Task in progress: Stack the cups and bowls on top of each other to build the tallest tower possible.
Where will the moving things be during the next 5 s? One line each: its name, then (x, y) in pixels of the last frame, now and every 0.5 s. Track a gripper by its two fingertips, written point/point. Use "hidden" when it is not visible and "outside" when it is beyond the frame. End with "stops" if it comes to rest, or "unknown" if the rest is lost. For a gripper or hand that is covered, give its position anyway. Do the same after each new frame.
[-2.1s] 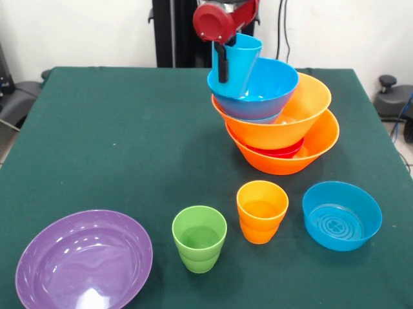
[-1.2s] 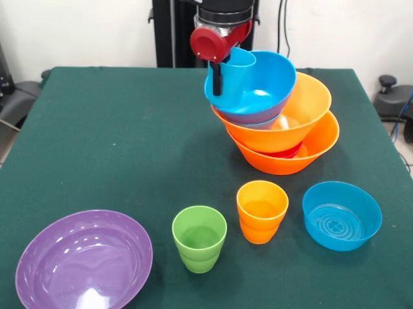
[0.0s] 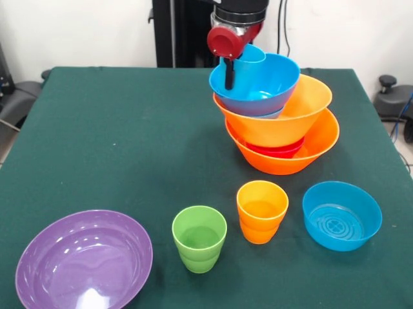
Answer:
light blue cup: (242, 73) (243, 70) (246, 66) (251, 61) (254, 60) (254, 62) (255, 65) (256, 66) (257, 68) (253, 74) (245, 81)
robot gripper: (229, 89)/(236, 80) (229, 86)/(236, 77) (233, 83)/(240, 75) (238, 78)/(246, 69) (241, 77)/(249, 69) (242, 79)/(249, 71) (243, 82)/(250, 74) (244, 84)/(251, 75) (246, 85)/(252, 77) (246, 89)/(255, 78) (246, 93)/(258, 78)

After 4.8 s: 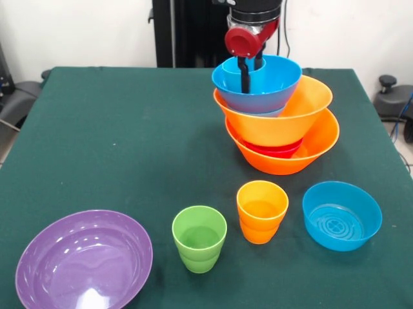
robot gripper: (245, 93)/(257, 77) (247, 94)/(258, 79) (247, 92)/(259, 77) (246, 84)/(258, 68) (243, 78)/(255, 62) (240, 63)/(253, 48) (250, 23)/(262, 11) outside (330, 10)/(347, 0) (337, 50)/(353, 39) (324, 99)/(341, 90)

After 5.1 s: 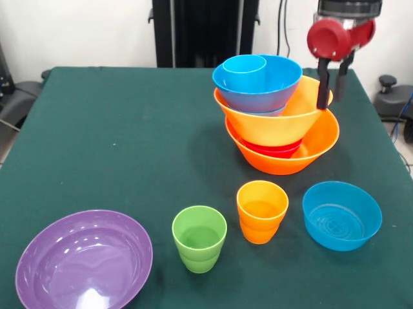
robot gripper: (321, 108)/(338, 100) (319, 140)/(335, 128) (321, 164)/(334, 153) (328, 185)/(339, 171) (324, 192)/(336, 178) (325, 194)/(338, 180) (325, 194)/(338, 180) (327, 195)/(339, 181) (333, 201)/(344, 187) (337, 207)/(347, 193) (339, 209)/(348, 195)

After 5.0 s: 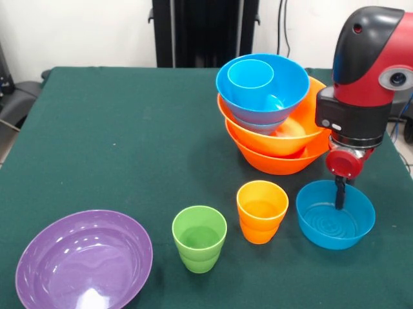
light blue cup: (250, 88) (251, 88) (252, 86) (245, 86) (243, 84) (246, 81) (245, 82) (246, 81) stops
translucent blue flat-bottomed bowl: (336, 214) (336, 214) (336, 214) (342, 211) (352, 209) (354, 209) (354, 209) (354, 209) (354, 209) (354, 206) (355, 202)
robot gripper: (339, 209)/(348, 195) (339, 209)/(348, 195) (341, 209)/(350, 195) (354, 202)/(362, 189) (386, 193)/(393, 180) (405, 187)/(412, 174) (405, 187)/(412, 174) (390, 187)/(403, 174) (358, 185)/(378, 174) (340, 185)/(361, 176) (333, 187)/(354, 177)

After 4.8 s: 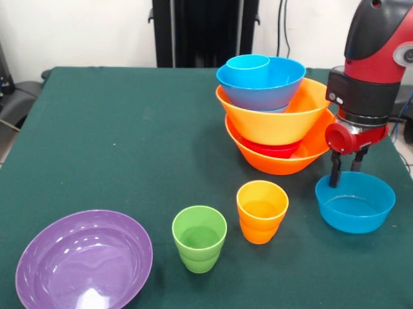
light blue cup: (248, 80) (247, 80) (248, 80) (248, 80) (253, 78) (271, 76) (275, 75) stops
translucent blue flat-bottomed bowl: (355, 202) (355, 202) (354, 203) (354, 204) (356, 207) (356, 207) (356, 207) (355, 205) (354, 202) (360, 194) (376, 162)
deep blue bowl: (261, 83) (259, 83) (261, 83) (261, 83) (266, 82) (281, 82) (286, 82) (285, 82) (285, 83) stops
large light orange bowl: (275, 109) (274, 109) (275, 109) (275, 109) (277, 109) (285, 109) stops
robot gripper: (333, 187)/(354, 177) (333, 187)/(354, 177) (334, 187)/(354, 177) (335, 188)/(355, 179) (338, 195)/(358, 185) (344, 202)/(365, 191) (352, 201)/(364, 195) (358, 200)/(367, 195) (364, 198)/(371, 194) (374, 191)/(381, 187) (394, 160)/(402, 157)

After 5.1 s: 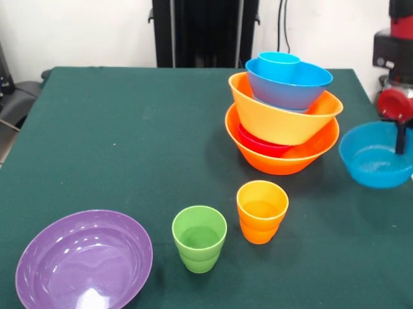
translucent blue flat-bottomed bowl: (380, 154) (389, 124) (379, 94) (352, 48) (324, 6) hidden hidden (285, 0) (282, 1) (276, 5) (270, 13)
robot gripper: (399, 153)/(407, 150) (411, 123)/(412, 120) (404, 95)/(412, 92) (385, 52)/(394, 50) outside outside outside outside (314, 5)/(323, 4) (309, 16)/(317, 15) (301, 31)/(310, 30)

